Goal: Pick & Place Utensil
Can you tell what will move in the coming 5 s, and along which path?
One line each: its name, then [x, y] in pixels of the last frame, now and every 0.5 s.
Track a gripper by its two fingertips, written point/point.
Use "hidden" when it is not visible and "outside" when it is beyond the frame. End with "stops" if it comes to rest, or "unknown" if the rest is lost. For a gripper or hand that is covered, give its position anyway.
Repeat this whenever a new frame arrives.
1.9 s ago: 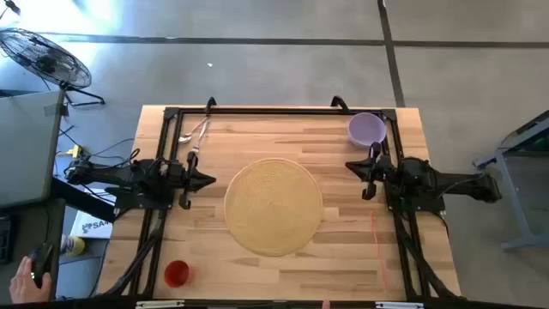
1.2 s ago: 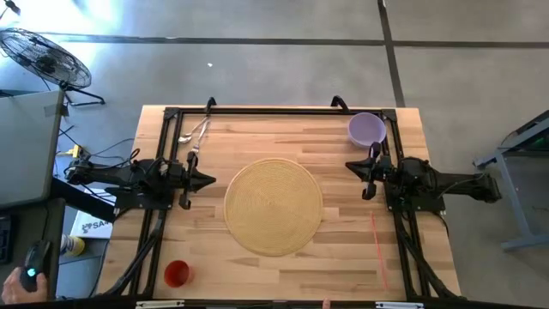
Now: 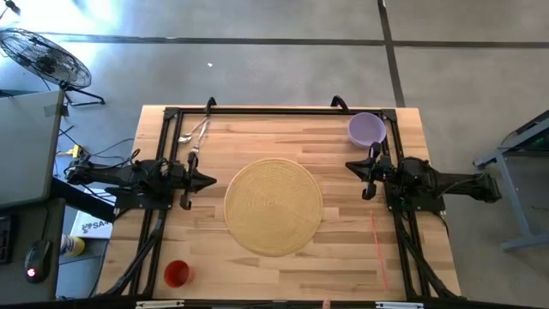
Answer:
robot's left gripper: [217, 182]/[217, 182] [217, 183]/[217, 183] [217, 179]/[217, 179] [217, 185]/[215, 190] [218, 197]/[206, 217] [212, 218]/[193, 234] [218, 213]/[200, 231] [219, 220]/[203, 239] [213, 230]/[195, 248] [204, 240]/[183, 253] [206, 238]/[185, 252]

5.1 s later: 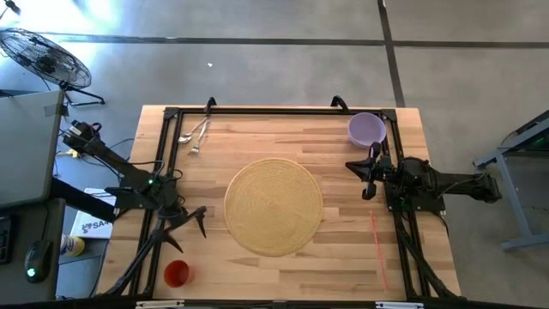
robot's left gripper: [204, 239]/[182, 253] [194, 247]/[170, 256] [192, 251]/[167, 258] [194, 255]/[168, 260] [194, 261]/[168, 263] [194, 266]/[169, 265] [199, 266]/[174, 267] [196, 271]/[171, 271] [194, 274]/[169, 274] [192, 282]/[168, 280] [191, 281]/[169, 280]

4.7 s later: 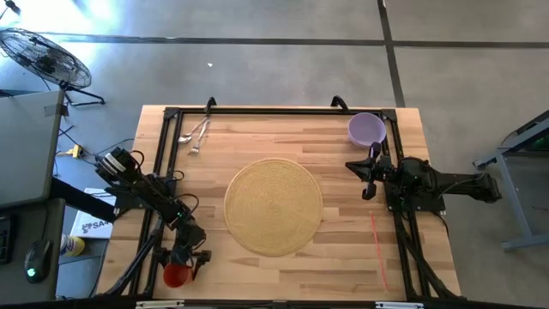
red cup: [178, 274] [185, 273] [191, 272] [196, 270] [200, 269] [212, 262] [228, 253] [246, 238] [268, 201] [293, 175] [298, 166]
robot's left gripper: [192, 282]/[167, 280] [191, 281]/[173, 281] [202, 278]/[182, 283] [211, 273]/[193, 280] [213, 272]/[195, 280] [221, 271]/[204, 280] [248, 243]/[240, 260] [260, 232]/[255, 251] [276, 193]/[277, 211] [297, 170]/[301, 185] [298, 162]/[305, 174]

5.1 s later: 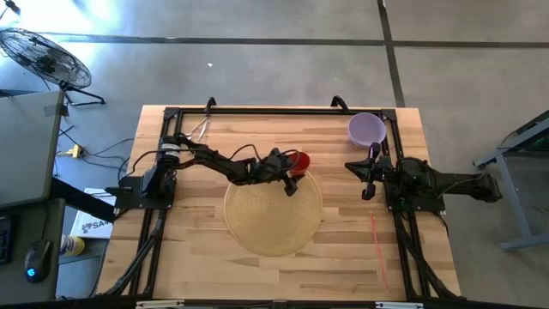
robot's left gripper: [297, 161]/[304, 174] [298, 161]/[305, 174] [299, 160]/[306, 173] [298, 160]/[306, 174] [298, 161]/[306, 176] [297, 162]/[305, 176] [294, 161]/[303, 175] [294, 164]/[303, 178] [293, 165]/[301, 179] [287, 167]/[295, 182] [260, 160]/[269, 175]

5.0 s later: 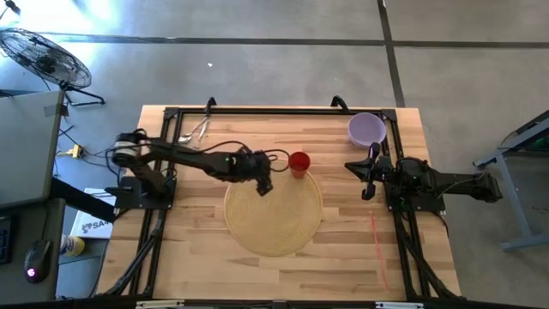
robot's left gripper: [260, 160]/[269, 175] [248, 155]/[259, 170] [237, 152]/[246, 165] [236, 153]/[243, 166] [240, 152]/[244, 166] [239, 146]/[245, 161] stops
robot's right gripper: [345, 165]/[345, 165] [344, 166]/[344, 165] [344, 165]/[344, 165] [344, 165]/[344, 164] [347, 154]/[348, 153] [341, 141]/[346, 136] [339, 134]/[349, 130] [345, 135]/[353, 133] [346, 137]/[352, 136] stops

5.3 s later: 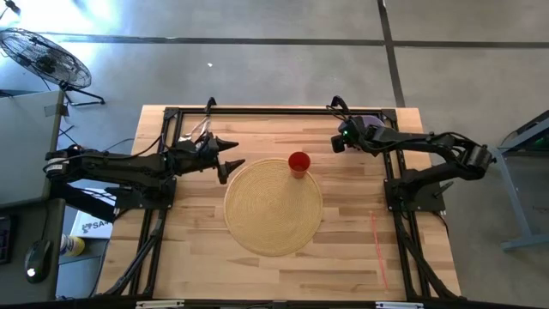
purple bowl: [365, 133] [365, 133] [366, 135] [364, 139] [359, 143] [353, 164] [343, 184] [312, 204] [289, 207] [276, 198] [274, 197]
robot's right gripper: [347, 137]/[348, 136] [347, 137]/[347, 137] [348, 138]/[348, 138] [347, 141]/[347, 141] [341, 149]/[341, 149] [336, 172]/[336, 172] [330, 196]/[330, 196] [300, 227]/[300, 227] [273, 231]/[273, 231] [266, 221]/[266, 221] [267, 219]/[267, 219]

